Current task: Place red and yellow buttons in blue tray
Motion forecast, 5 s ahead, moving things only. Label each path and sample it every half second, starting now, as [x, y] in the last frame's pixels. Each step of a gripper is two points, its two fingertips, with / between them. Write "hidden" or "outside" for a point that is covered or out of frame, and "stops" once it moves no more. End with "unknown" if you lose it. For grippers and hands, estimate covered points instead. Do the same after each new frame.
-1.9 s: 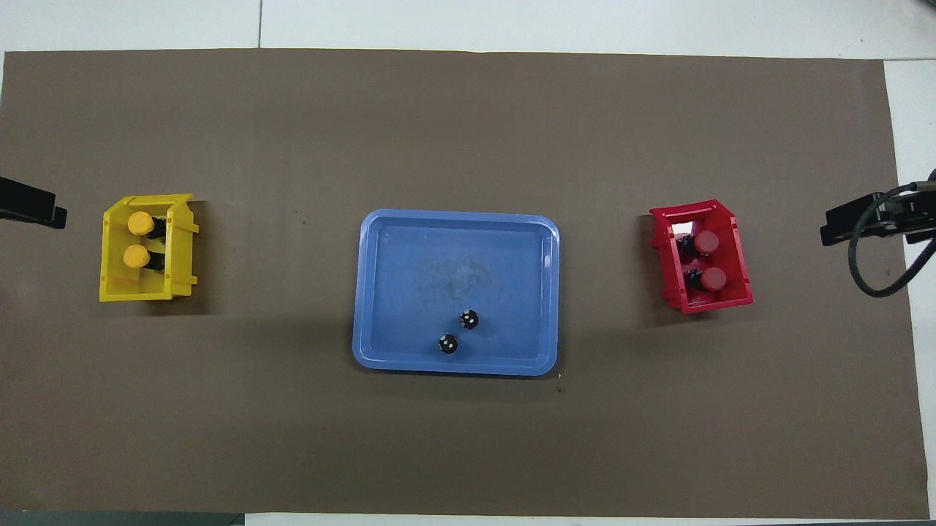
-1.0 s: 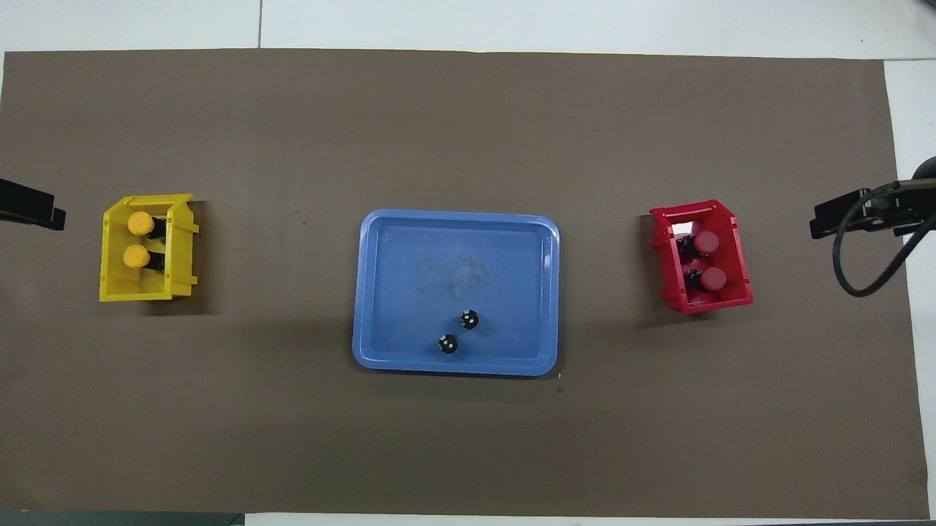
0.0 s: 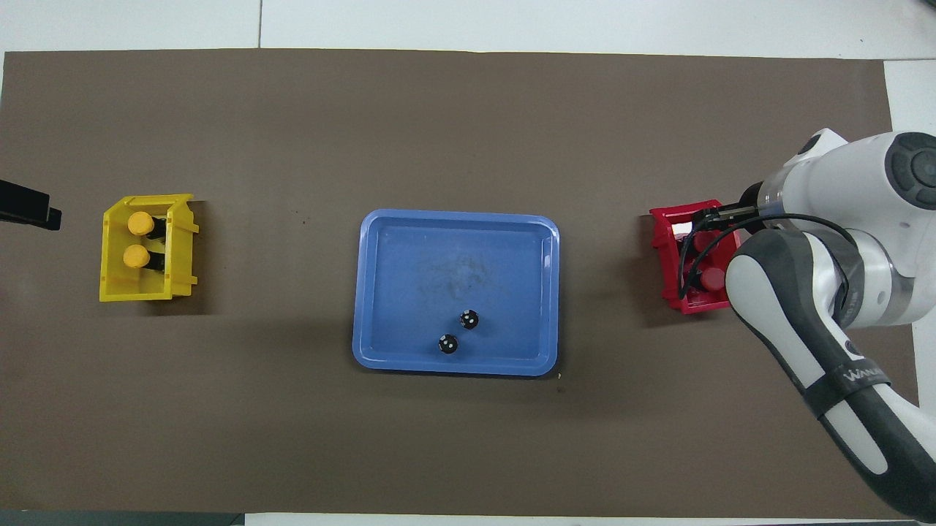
red button: [701, 244] [701, 244] [701, 244] [697, 239] [681, 218] hidden hidden hidden hidden [472, 269] [472, 269]
yellow button: [146, 225] [146, 225] [146, 225] [146, 225] [146, 225] [146, 225] [146, 225] [146, 225] [146, 225] [140, 208] [212, 193]
robot's left gripper: [49, 219]/outside [53, 219]/outside [53, 222]/outside [55, 229]/outside [42, 233]/outside [39, 211]/outside [110, 200]/[67, 199] [141, 211]/[102, 210] [152, 220]/[119, 219] [115, 196]/[88, 196] [229, 183]/[202, 187]
robot's right gripper: [735, 219]/[697, 223] [726, 224]/[691, 228] [715, 231]/[683, 234] [703, 234]/[680, 237] [699, 207]/[673, 209] [538, 228]/[513, 224] [477, 261]/[454, 257] [481, 260]/[453, 255] [525, 233]/[478, 224] [718, 217]/[664, 220] [739, 245]/[695, 251]

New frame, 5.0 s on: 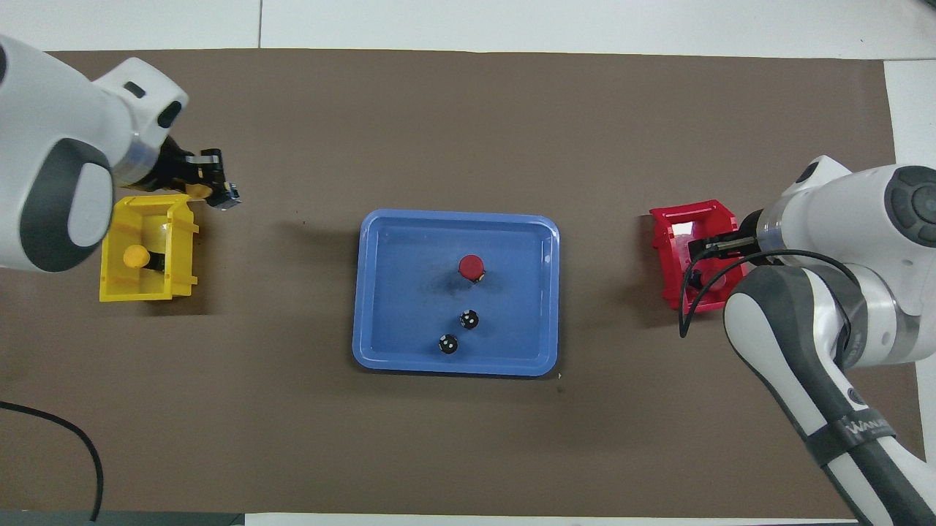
red button: [708, 279] [708, 279] [708, 279] [709, 279] [694, 271] [638, 244] hidden hidden hidden [521, 276] [521, 276]
yellow button: [212, 193] [374, 226] [426, 260] stops
yellow button: [142, 257] hidden [142, 257] [142, 257] [142, 257] [142, 257] [142, 257] [142, 257] [142, 257] [137, 246] [170, 221]
robot's left gripper: [229, 183]/[202, 187] [385, 217]/[359, 219] [432, 253]/[408, 256] [432, 259]/[403, 261] [376, 235]/[313, 245] [123, 202]/[50, 202] [116, 217]/[59, 218] [133, 233]/[93, 234] [149, 249]/[112, 251] [133, 238]/[108, 239] [196, 206]/[168, 209]
robot's right gripper: [739, 245]/[695, 251] [731, 258]/[692, 263] [727, 267]/[691, 272] [726, 272]/[697, 277] [730, 266]/[706, 270] [693, 225]/[665, 228] [556, 247]/[530, 246] [541, 266]/[516, 265] [538, 274]/[509, 274] [628, 233]/[567, 224] [841, 237]/[761, 226]

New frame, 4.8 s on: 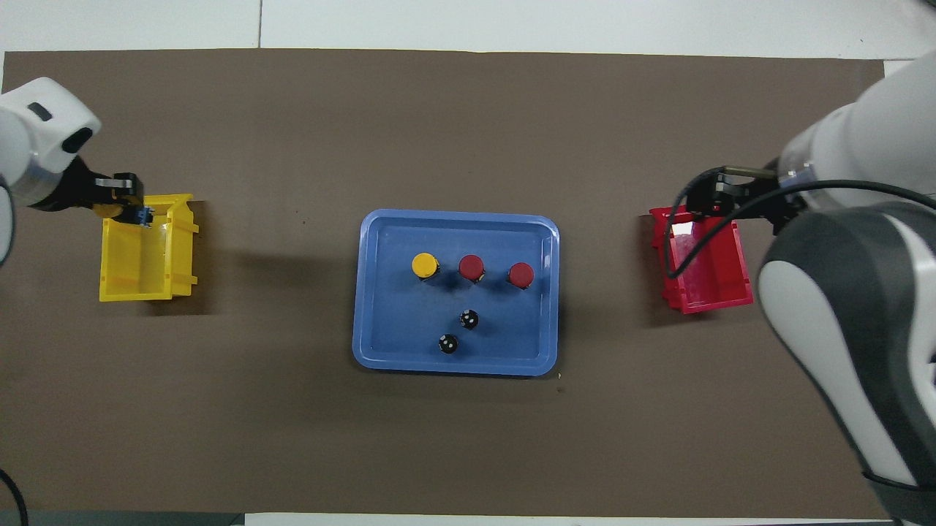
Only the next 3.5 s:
yellow button: [123, 212] [275, 243] [380, 265] stops
robot's left gripper: [126, 201]/[96, 202] [349, 230]/[323, 234] [385, 255]/[361, 257] [387, 259]/[360, 262] [356, 243]/[298, 248] [202, 203]/[132, 207] [95, 201]/[16, 204] [96, 207]/[15, 208]
robot's right gripper: [772, 225]/[698, 213] outside/[851, 241] outside/[863, 244] outside/[863, 244] outside/[862, 247] outside/[856, 247] stops

